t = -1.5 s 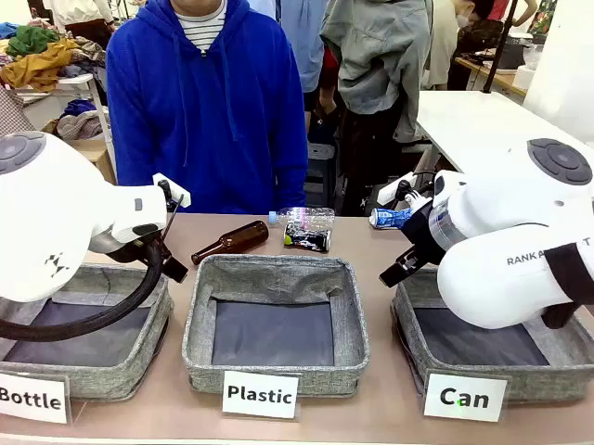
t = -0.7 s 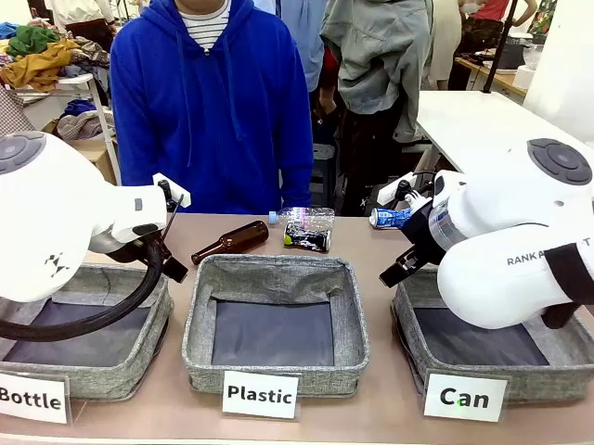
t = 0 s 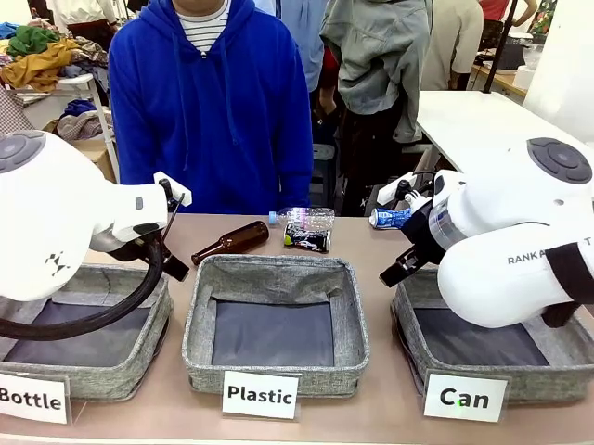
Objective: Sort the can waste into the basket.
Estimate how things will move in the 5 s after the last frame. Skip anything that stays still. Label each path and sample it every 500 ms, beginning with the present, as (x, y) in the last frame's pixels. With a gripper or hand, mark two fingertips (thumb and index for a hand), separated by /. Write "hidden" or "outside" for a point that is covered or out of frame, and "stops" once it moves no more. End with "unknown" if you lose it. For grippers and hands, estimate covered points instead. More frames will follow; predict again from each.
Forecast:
brown glass bottle: (233, 241) (233, 241) (233, 241) (233, 241) (233, 241) (195, 252) (148, 266) (101, 279) (68, 338) (69, 351) (64, 353)
hand on the left: outside outside (167, 211)/(162, 218) (208, 225)/(200, 233) (248, 238)/(239, 249) (218, 247)/(209, 264) (170, 255)/(161, 279) (123, 263)/(113, 295) (98, 329)/(73, 359) (97, 329)/(69, 353) (123, 175)/(116, 192)
robot's left gripper: (190, 280)/(158, 259) (195, 210)/(160, 192) outside outside outside outside outside outside outside outside outside
robot's right gripper: (414, 257)/(384, 280) (431, 208)/(395, 214) outside outside outside outside (505, 200)/(466, 187) (480, 218)/(441, 217) (473, 199)/(442, 210) (423, 179)/(421, 200) (423, 177)/(421, 198)

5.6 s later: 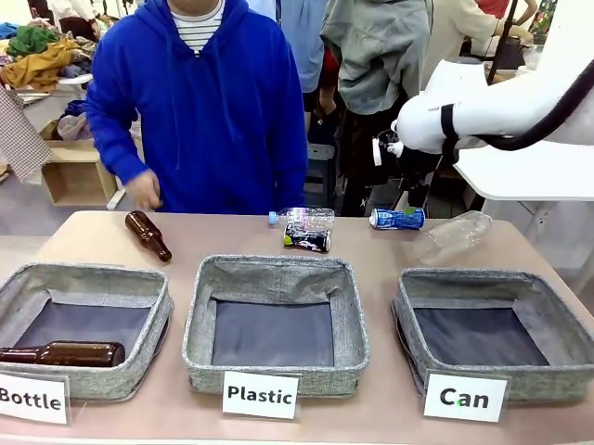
small plastic bottle with pink label: (303, 219) (303, 219) (303, 219) (303, 219) (303, 219) (303, 219) (303, 219) (303, 219) (303, 214) (295, 186) (281, 225)
blue drink can: (397, 219) (397, 219) (399, 218) (400, 216) (412, 195) (461, 207) (500, 256) (520, 303) (495, 314) (483, 310) (482, 304)
hand on the left: (158, 197)/(155, 208) outside outside outside outside (184, 199)/(184, 208) (239, 198)/(239, 209) (320, 194)/(316, 206) (324, 200)/(314, 216) (318, 174)/(307, 195) (308, 213)/(294, 239)
robot's right gripper: (403, 193)/(406, 214) (396, 203)/(400, 222) (394, 226)/(395, 230) (399, 227)/(399, 227) (405, 200)/(407, 207) (446, 197)/(452, 204) (513, 311)/(527, 326) (512, 301)/(532, 327) (507, 291)/(528, 320) (490, 264)/(505, 294) (482, 196)/(487, 191)

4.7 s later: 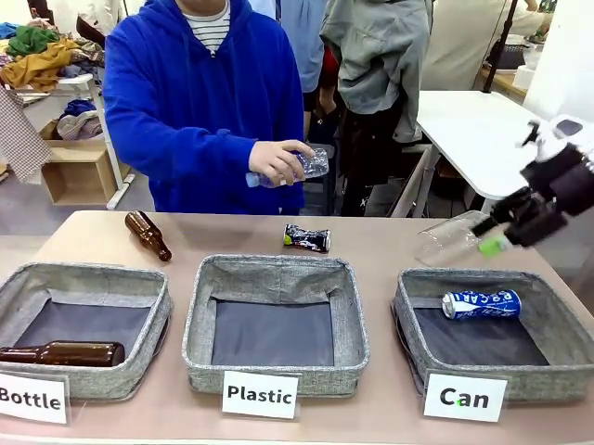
small plastic bottle with pink label: (290, 169) (276, 263) (277, 331) (286, 340) stops
hand on the left: (313, 154)/(303, 178) (305, 253)/(288, 280) (299, 311)/(277, 338) (259, 242)/(246, 261) (198, 182)/(196, 193) outside outside outside outside outside outside
hand on the right: outside outside outside outside outside outside outside (282, 218)/(289, 224) (278, 193)/(284, 200) (299, 182)/(305, 190) (355, 193)/(368, 199)
robot's right gripper: (474, 235)/(482, 252) (501, 173)/(509, 155) (491, 181)/(497, 165) (495, 182)/(501, 166) (495, 182)/(501, 166) (460, 169)/(461, 164) (392, 179)/(395, 193) (373, 180)/(375, 197) (370, 182)/(372, 199) (382, 165)/(382, 183) (531, 165)/(522, 171)

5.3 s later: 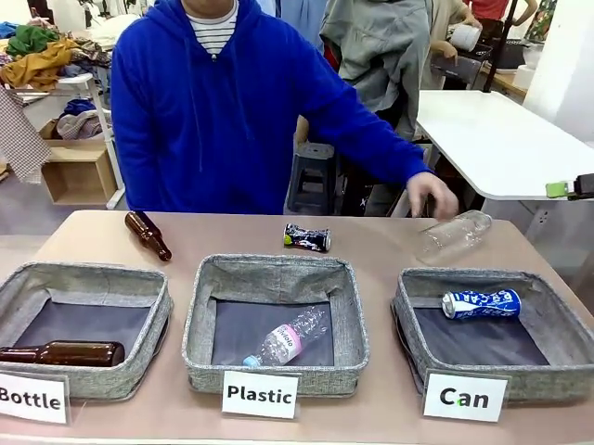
small plastic bottle with pink label: (287, 338) (287, 338) (287, 338) (287, 338) (287, 338) (304, 353) stops
large clear plastic bottle: (453, 237) (453, 237) (383, 241) (314, 244) (257, 287) (267, 331) stops
hand on the right: (415, 215)/(438, 217) (427, 230)/(463, 249) (357, 235)/(382, 254) (287, 241)/(301, 259) (221, 270)/(241, 305) (227, 254)/(248, 279) (247, 194)/(258, 199) (266, 178)/(271, 182) outside outside outside
robot's right gripper: (565, 193)/(546, 187) (541, 191)/(522, 189) (580, 185)/(554, 179) (546, 185)/(522, 184) (478, 163)/(457, 169) (372, 165)/(357, 170) (493, 154)/(478, 153) (514, 178)/(499, 174) (423, 173)/(408, 184) (364, 195)/(353, 214) (349, 202)/(338, 220)

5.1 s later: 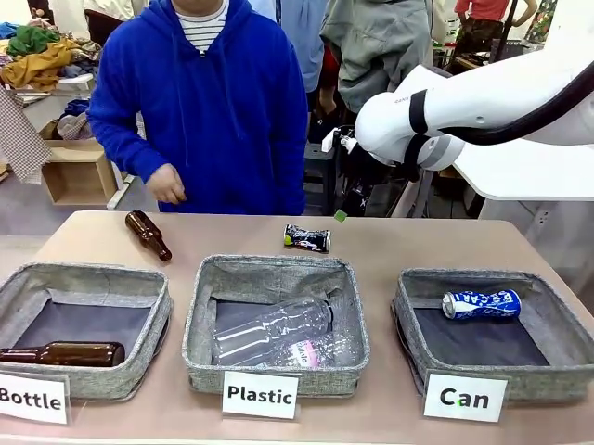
brown glass bottle: (148, 235) (148, 235) (148, 234) (144, 229) (124, 209) (83, 272) (83, 318) (80, 320) (85, 313) (90, 307) (89, 308)
hand on the left: (183, 190)/(184, 199) (166, 198)/(154, 206) (169, 235)/(144, 249) (160, 227)/(142, 244) (140, 198)/(126, 220) (102, 260)/(87, 285) (97, 302)/(84, 331) (106, 248)/(93, 269) (141, 180)/(137, 194) (168, 188)/(168, 200) outside
robot's right gripper: (348, 201)/(337, 219) (338, 199)/(329, 220) (317, 198)/(313, 222) (309, 213)/(306, 235) (307, 218)/(303, 238) (337, 190)/(331, 210) (358, 196)/(355, 216) (344, 206)/(344, 228) (317, 213)/(320, 235) (312, 212)/(315, 235) (312, 216)/(313, 239)

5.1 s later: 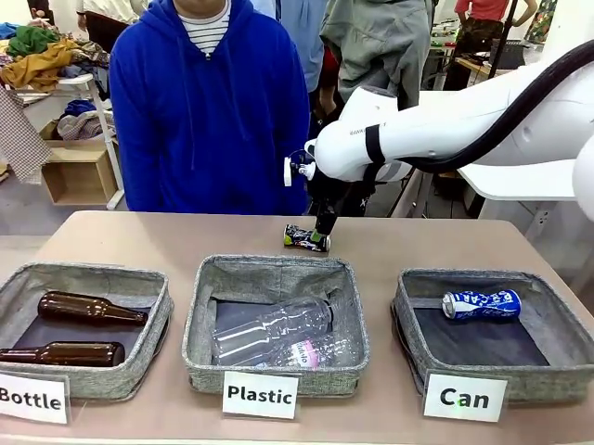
dented black can: (307, 238) (307, 238) (307, 237) (307, 231) (316, 218) (384, 226) (449, 241) (479, 287) (465, 290) (456, 307) (446, 324)
robot's right gripper: (312, 217)/(313, 241) (309, 227)/(309, 249) (307, 243)/(306, 248) (306, 242)/(306, 243) (310, 241)/(310, 241) (362, 217)/(362, 217) (442, 274)/(442, 274) (470, 313)/(470, 323) (464, 300)/(464, 313) (463, 293)/(460, 308) (442, 219)/(434, 213)

